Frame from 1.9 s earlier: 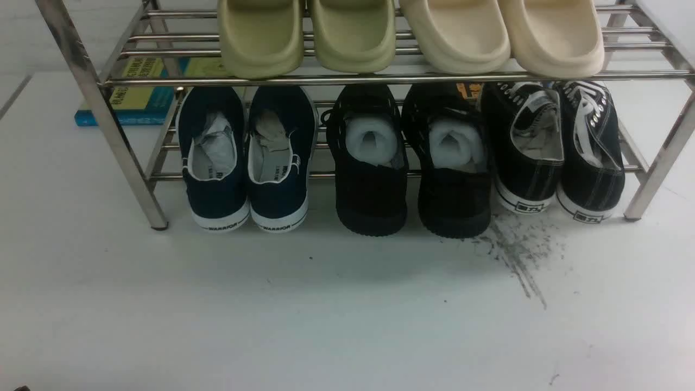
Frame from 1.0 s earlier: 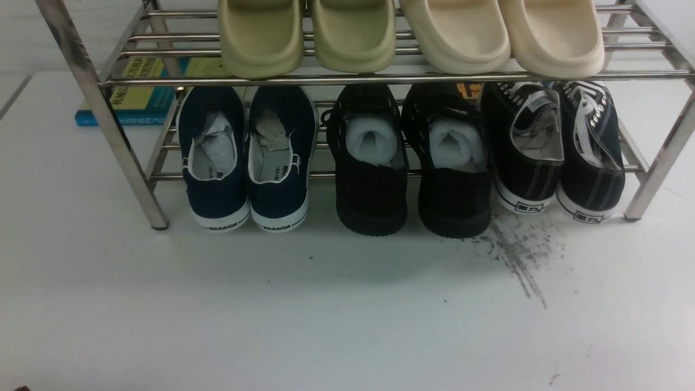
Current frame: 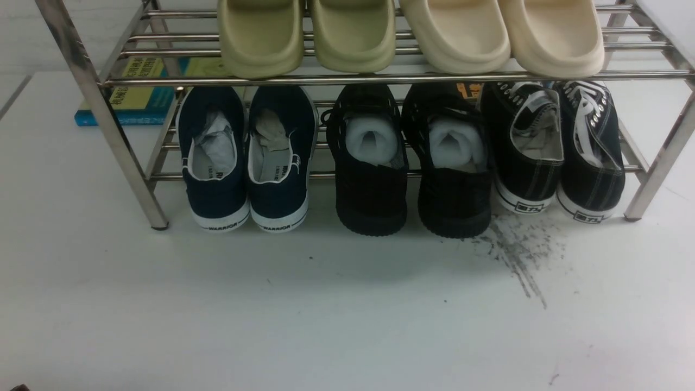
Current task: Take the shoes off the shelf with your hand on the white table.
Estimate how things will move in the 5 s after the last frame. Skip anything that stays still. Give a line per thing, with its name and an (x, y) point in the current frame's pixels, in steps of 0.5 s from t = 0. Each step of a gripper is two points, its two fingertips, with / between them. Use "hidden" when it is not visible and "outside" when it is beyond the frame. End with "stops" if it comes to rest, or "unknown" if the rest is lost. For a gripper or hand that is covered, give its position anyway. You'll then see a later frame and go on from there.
navy canvas shoe: (214, 152) (214, 152) (214, 152) (214, 152) (214, 152) (213, 152) (211, 153) (210, 153) (159, 166) (137, 296) (229, 316)
robot's left gripper: outside outside/(74, 374) (4, 320)/(6, 317) (55, 287)/(56, 287) (94, 196)/(128, 183) (169, 163)/(208, 152) (168, 187)/(204, 175) (185, 185)/(189, 184) (104, 187)/(109, 186) (82, 316)/(87, 314) (145, 364)/(151, 363)

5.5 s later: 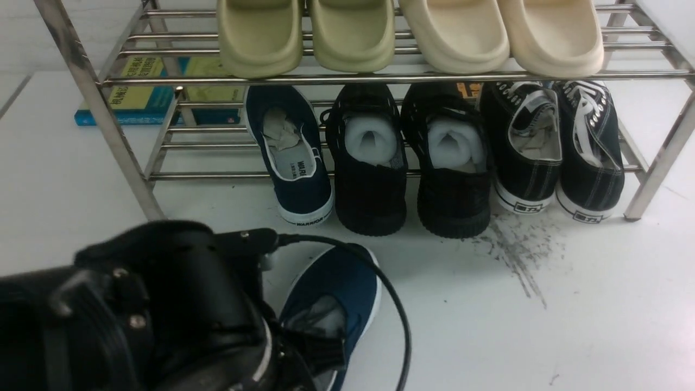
navy canvas shoe: (320, 336) (347, 335) (358, 333) stops
navy canvas shoe: (289, 149) (289, 149) (289, 149) (289, 149) (289, 149) (289, 149) (291, 150) (292, 152) (244, 164) (255, 205) (382, 306)
robot's left gripper: (255, 379)/(261, 378) (315, 380)/(321, 378) (315, 383)/(341, 375) (268, 299)/(314, 292) (182, 154)/(222, 140) (217, 177)/(265, 157) (248, 183)/(293, 166) (254, 185)/(282, 175) (225, 173)/(227, 172) (196, 206)/(199, 205) (335, 343)/(339, 343)

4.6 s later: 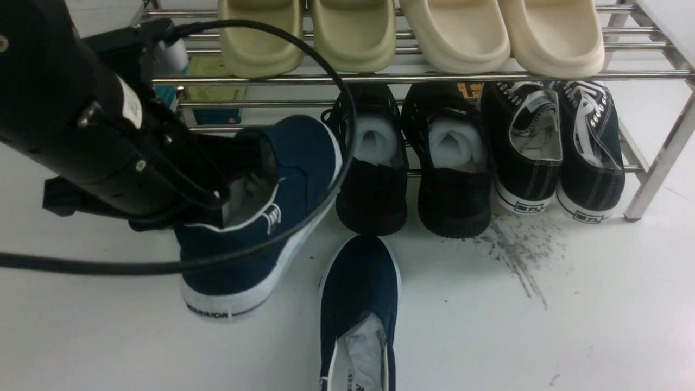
navy canvas shoe: (261, 215) (413, 329) (486, 362) (467, 352) (459, 345) (451, 338) (446, 333) stops
robot's left gripper: (211, 219)/(214, 218) (347, 344)/(351, 344) (427, 386)/(431, 385) (444, 390)/(449, 389) (423, 375)/(431, 372) (410, 377)/(447, 366) (361, 307)/(391, 308) (103, 295)/(103, 295) (142, 282)/(144, 283) (108, 286)/(110, 286) (211, 356)/(214, 358)

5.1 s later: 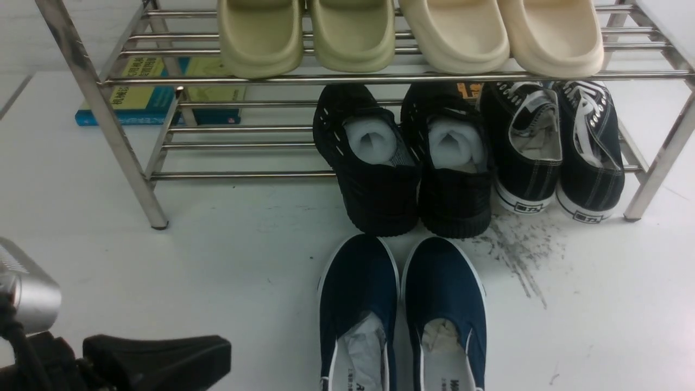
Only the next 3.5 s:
robot's left gripper: (222, 356)/(225, 358) (159, 316)/(163, 318) (42, 363)/(49, 363) outside stops

